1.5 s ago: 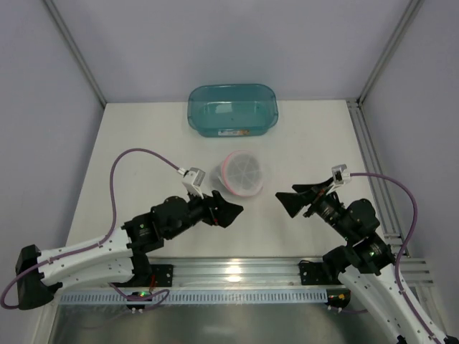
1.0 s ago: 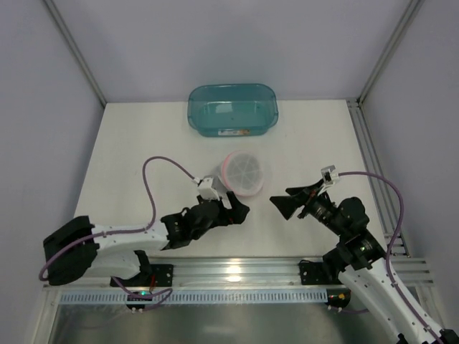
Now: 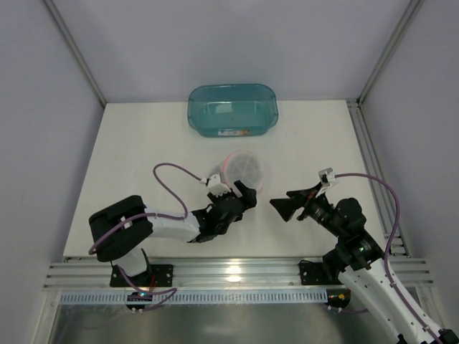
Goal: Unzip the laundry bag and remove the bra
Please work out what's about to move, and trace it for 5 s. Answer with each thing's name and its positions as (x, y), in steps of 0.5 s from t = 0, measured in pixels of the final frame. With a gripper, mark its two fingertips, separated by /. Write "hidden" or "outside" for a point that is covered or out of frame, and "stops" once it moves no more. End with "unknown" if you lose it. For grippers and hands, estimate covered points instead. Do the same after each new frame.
white mesh laundry bag with pink zipper: (239, 174) (228, 166) (217, 158) (233, 186) (240, 189) (239, 190) (239, 191) (239, 195) (243, 197) (238, 200) (233, 203)
robot's left gripper: (237, 196)/(255, 190) (246, 191)/(246, 191) (223, 171)/(223, 171) (233, 196)/(233, 196) (239, 194)/(239, 194) (236, 197)/(236, 197) (236, 200)/(236, 200) (237, 207)/(237, 207) (234, 206)/(246, 205) (218, 197)/(236, 192) (222, 228)/(239, 221)
robot's right gripper: (271, 200)/(286, 193) (272, 201)/(289, 195) (270, 209)/(288, 204) (260, 214)/(275, 206) (250, 216)/(263, 209) (253, 207)/(263, 203) (257, 204)/(258, 203) (269, 200)/(270, 200) (274, 199)/(275, 199) (272, 199)/(273, 199) (252, 221)/(252, 221)

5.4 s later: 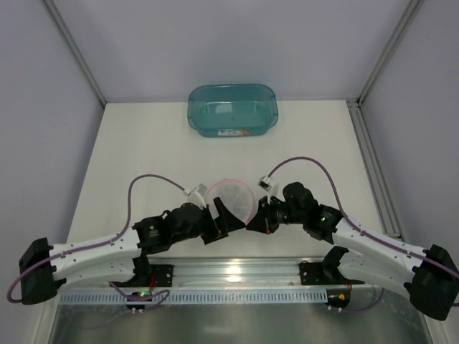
white mesh laundry bag with pink zipper: (230, 204) (231, 205) (233, 206) (232, 203) (232, 201) (236, 200) (239, 198) (239, 195) (239, 193) (241, 191) (242, 190)
robot's left gripper: (228, 233)/(244, 224) (217, 229)/(234, 217) (216, 216)/(222, 211) (216, 207)/(217, 207) (223, 203)/(223, 203) (225, 200)/(226, 200) (227, 196)/(227, 196) (227, 195)/(228, 195) (227, 194)/(227, 194) (230, 193)/(230, 193) (225, 188)/(241, 187)
robot's right gripper: (247, 227)/(247, 227) (246, 227)/(246, 227) (246, 231)/(246, 230) (255, 222)/(255, 222) (267, 210)/(267, 210) (258, 213)/(270, 208) (252, 228)/(262, 222) (254, 215)/(256, 214) (262, 211)/(262, 211) (271, 203)/(271, 203) (274, 194)/(274, 194)

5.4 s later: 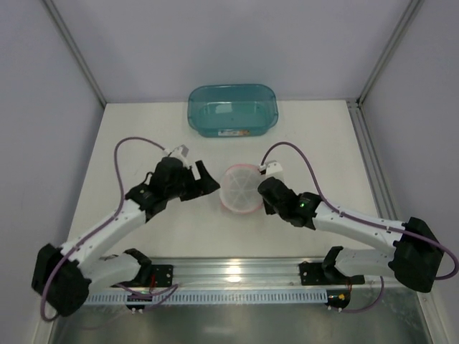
white mesh laundry bag with pink zipper: (242, 188) (240, 192) (241, 194) (241, 194) (242, 194) (248, 190) (253, 186) stops
robot's left gripper: (201, 191)/(219, 185) (206, 216)/(220, 205) (222, 205)/(233, 192) (233, 199)/(233, 198) (229, 191)/(230, 191) (234, 196)/(235, 196) (223, 196)/(240, 192) (195, 193)/(213, 185) (191, 197)/(208, 188) (186, 199)/(202, 189) (183, 201)/(199, 190)
robot's right gripper: (268, 200)/(268, 200) (238, 215)/(239, 215) (237, 218)/(237, 218) (238, 216)/(238, 216) (259, 208)/(260, 208) (274, 198)/(274, 198) (284, 184)/(284, 184) (283, 182)/(293, 180) (255, 188)/(276, 179) (231, 176)/(246, 167) (236, 171)/(241, 168)

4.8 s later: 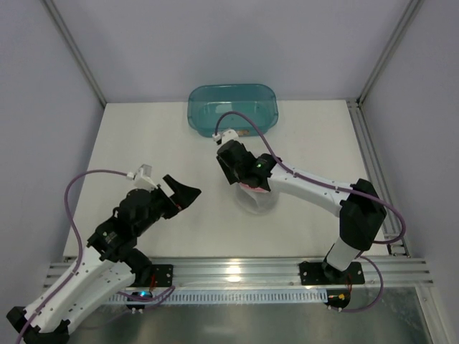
white mesh laundry bag with pink zipper: (256, 186) (256, 186) (257, 186) (257, 188) (257, 193) (256, 197) (257, 197) (241, 197) (222, 197) stops
black bra: hidden hidden hidden hidden hidden (256, 194) (254, 194) (233, 194) (212, 193) (210, 196) (211, 197)
robot's left gripper: (184, 200)/(199, 190) (183, 202)/(199, 191) (183, 203)/(199, 192) (184, 203)/(200, 192) (207, 195)/(223, 186) (239, 167)/(255, 161) (242, 182)/(243, 182) (228, 171)/(228, 171) (220, 190)/(220, 190) stops
robot's right gripper: (231, 173)/(242, 167) (236, 172)/(242, 168) (237, 180)/(243, 177) (242, 176)/(242, 176) (263, 173)/(263, 173) (271, 180)/(271, 180) (278, 179)/(278, 179) (299, 183)/(312, 185) (261, 186)/(278, 183) (219, 199)/(231, 192) (210, 201)/(220, 195)

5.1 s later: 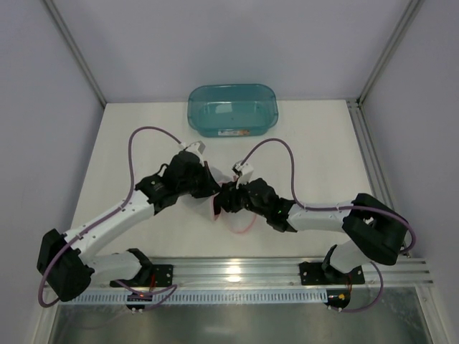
white mesh laundry bag with pink zipper: (219, 200) (231, 208) (243, 212) (241, 210) (236, 207) (237, 209) (236, 212) (235, 213) (234, 214) stops
black bra: (212, 198) (225, 208) (238, 211) (239, 182) (246, 116) (250, 82) (246, 96) (251, 105) stops
robot's left gripper: (220, 189)/(220, 189) (218, 193)/(218, 192) (219, 192)/(219, 192) (220, 200)/(220, 200) (221, 202)/(221, 202) (222, 203)/(222, 203) (221, 204)/(221, 204) (220, 204)/(220, 204) (215, 203)/(215, 203) stops
robot's right gripper: (215, 199)/(220, 196) (224, 201)/(225, 201) (245, 208)/(245, 208) (242, 170)/(242, 170) (263, 72)/(264, 72) (247, 45)/(247, 45) (248, 87)/(249, 87) (246, 103)/(268, 102) (253, 173)/(276, 171) (261, 204)/(279, 208) (255, 203)/(271, 211)

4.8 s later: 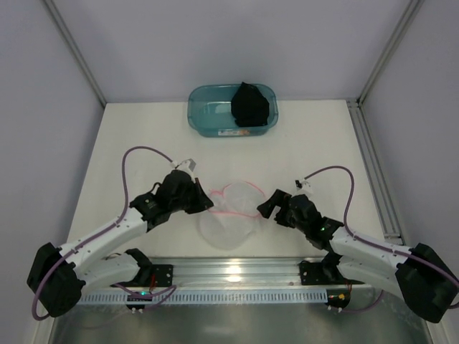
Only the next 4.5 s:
white mesh laundry bag with pink zipper: (232, 214) (231, 214) (230, 213) (244, 205) (257, 197) (257, 196) (248, 206) (241, 220) stops
robot's left gripper: (212, 203)/(212, 203) (213, 203)/(213, 203) (213, 202)/(213, 202) (233, 188)/(233, 187) (233, 174)/(251, 168) (199, 182)/(218, 174) (184, 190)/(203, 181) (180, 193)/(200, 184) (180, 195)/(199, 186) (189, 198)/(207, 193)
robot's right gripper: (258, 207)/(276, 214) (252, 202)/(264, 209) (261, 200)/(261, 200) (275, 186)/(275, 186) (285, 184)/(285, 184) (278, 180)/(279, 179) (250, 203)/(250, 202) (235, 239)/(237, 235) (232, 229)/(252, 207) (252, 203)/(278, 190)

